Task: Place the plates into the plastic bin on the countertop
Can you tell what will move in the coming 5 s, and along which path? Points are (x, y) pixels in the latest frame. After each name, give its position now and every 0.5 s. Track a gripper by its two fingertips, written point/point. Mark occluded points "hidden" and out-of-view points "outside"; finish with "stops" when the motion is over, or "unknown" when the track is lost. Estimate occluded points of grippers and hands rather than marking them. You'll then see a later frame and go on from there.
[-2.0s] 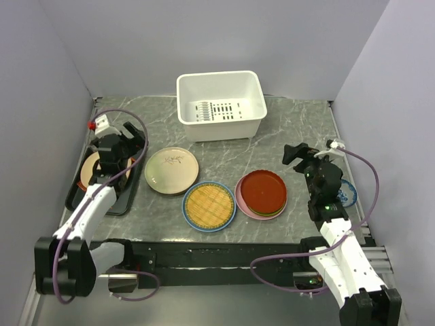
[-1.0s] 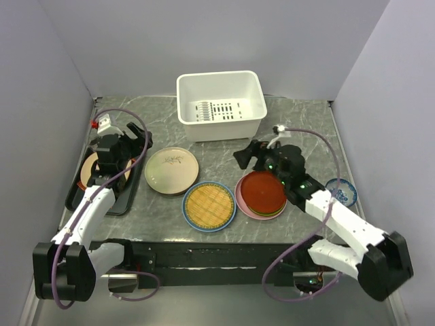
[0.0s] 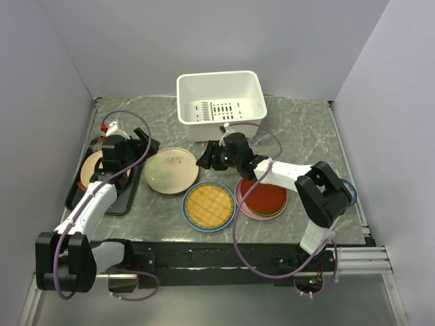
cream and green plate with twig motif: (171, 170) (171, 170) (171, 170) (170, 170) (171, 170) (174, 173) (177, 174) stops
robot's left gripper: (141, 153)/(158, 142) (142, 153)/(160, 143) (144, 154)/(161, 144) (144, 155)/(161, 144) (144, 156)/(161, 146) (145, 159)/(162, 149) (150, 169)/(167, 158) (154, 171)/(170, 160) stops
robot's right gripper: (197, 163)/(206, 164) (191, 166)/(199, 167) (192, 170)/(199, 171) (195, 170)/(198, 171) (197, 169)/(198, 169) (200, 169)/(200, 169) (203, 166)/(203, 166) (206, 168)/(206, 168) (202, 170)/(208, 171) (203, 175)/(209, 176) (198, 174)/(202, 176)

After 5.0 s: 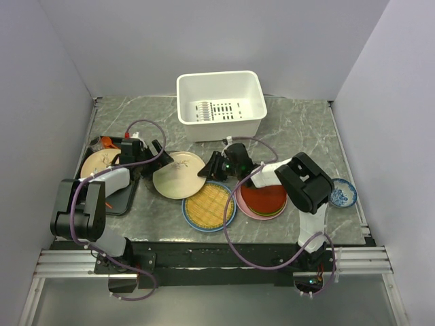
cream and green plate with twig motif: (179, 175) (179, 175) (180, 176) (182, 176) (184, 178) (188, 180) (190, 180) stops
robot's left gripper: (156, 170)/(173, 160) (156, 169)/(173, 160) (156, 170)/(172, 161) (156, 169)/(172, 159) (155, 160)/(171, 151) (154, 159)/(171, 150) (153, 160)/(170, 150) (151, 158)/(169, 149) (148, 158)/(166, 149) (143, 157)/(162, 148) (141, 156)/(160, 146)
robot's right gripper: (198, 174)/(202, 176) (201, 174)/(201, 174) (201, 174)/(202, 175) (203, 174)/(204, 175) (206, 175)/(207, 175) (209, 176)/(210, 176) (211, 175)/(212, 175) (213, 174)/(214, 174) (217, 173)/(218, 173) (215, 177)/(216, 177) (211, 176)/(212, 177)

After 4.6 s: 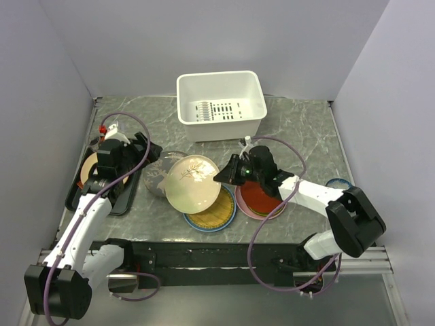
cream and green plate with twig motif: (193, 184) (192, 179) (192, 172) (193, 162) (197, 155) (202, 148) (204, 135) (205, 120) (205, 105) (206, 95) (209, 88)
robot's left gripper: (142, 157)/(160, 147) (142, 156)/(161, 146) (144, 157)/(162, 147) (145, 159)/(164, 149) (145, 160)/(163, 149) (145, 160)/(163, 150) (146, 161)/(164, 151) (146, 161)/(165, 152) (148, 162)/(166, 153) stops
robot's right gripper: (214, 178)/(215, 178) (211, 176)/(212, 176) (215, 165)/(216, 165) (216, 157)/(217, 157) (220, 149)/(221, 150) (225, 144)/(226, 145) (228, 132)/(229, 133) (229, 117)/(230, 118) (229, 103)/(230, 104) (229, 93)/(230, 93) (231, 88)/(232, 89)

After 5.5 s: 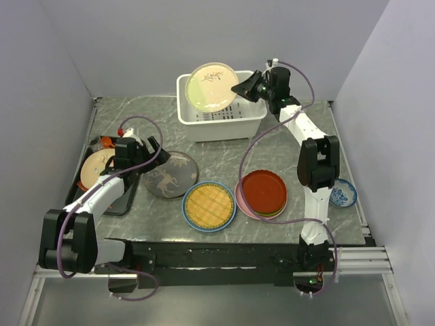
cream and green plate with twig motif: (212, 88) (216, 91) (218, 101) (217, 103) (217, 104) (212, 108) (209, 112) stops
robot's right gripper: (233, 88)/(234, 89) (235, 89)/(236, 90) (234, 101)/(236, 102) (233, 101)/(234, 102) (233, 104)/(234, 104) (231, 103)/(235, 106) (229, 100)/(237, 104) (228, 95)/(238, 100) (228, 86)/(238, 92) (229, 77)/(239, 82) (221, 92)/(232, 95)

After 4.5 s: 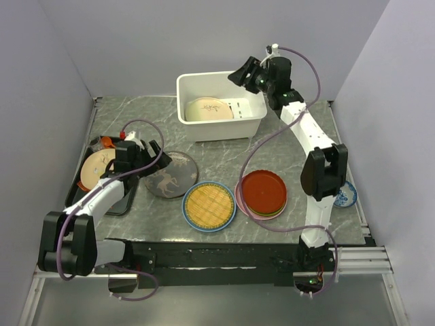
robot's left gripper: (153, 167)/(171, 159) (150, 169)/(168, 159) (148, 172)/(166, 161) (143, 177)/(162, 165) (141, 183)/(160, 172) (141, 186)/(160, 174) stops
robot's right gripper: (228, 77)/(238, 82) (220, 95)/(231, 98) (215, 116)/(226, 118) (203, 136)/(214, 137) (200, 152)/(210, 154) (196, 159)/(205, 161) (195, 166)/(203, 168) (191, 171)/(198, 173) (189, 171)/(194, 173) (187, 174)/(190, 174) (188, 173)/(188, 173)

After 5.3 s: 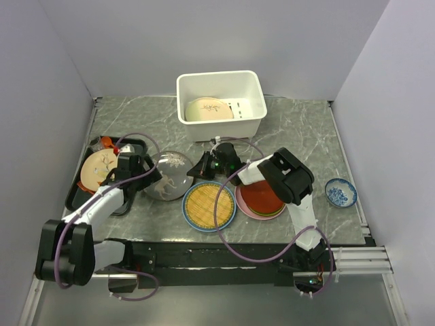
gray plate with reindeer motif: (168, 176) (168, 177) (169, 175) (172, 167) (172, 163) (175, 162) (189, 166) (206, 163) (211, 158) (208, 138) (209, 117)
robot's left gripper: (141, 185)/(160, 174) (138, 180)/(158, 168) (135, 174)/(155, 163) (136, 174)/(155, 162) (136, 174)/(155, 162) (138, 173)/(157, 162) (147, 167)/(165, 156) (156, 166)/(172, 156) (156, 164)/(172, 154) (154, 169)/(170, 159) (155, 170)/(171, 160)
robot's right gripper: (188, 174)/(188, 174) (189, 174)/(189, 174) (190, 173)/(190, 173) (193, 163)/(193, 163) (193, 163)/(193, 163) (196, 160)/(196, 160) (212, 165)/(212, 165) (228, 163)/(228, 163) (235, 162)/(235, 162) (231, 139)/(231, 139) (233, 119)/(233, 119)

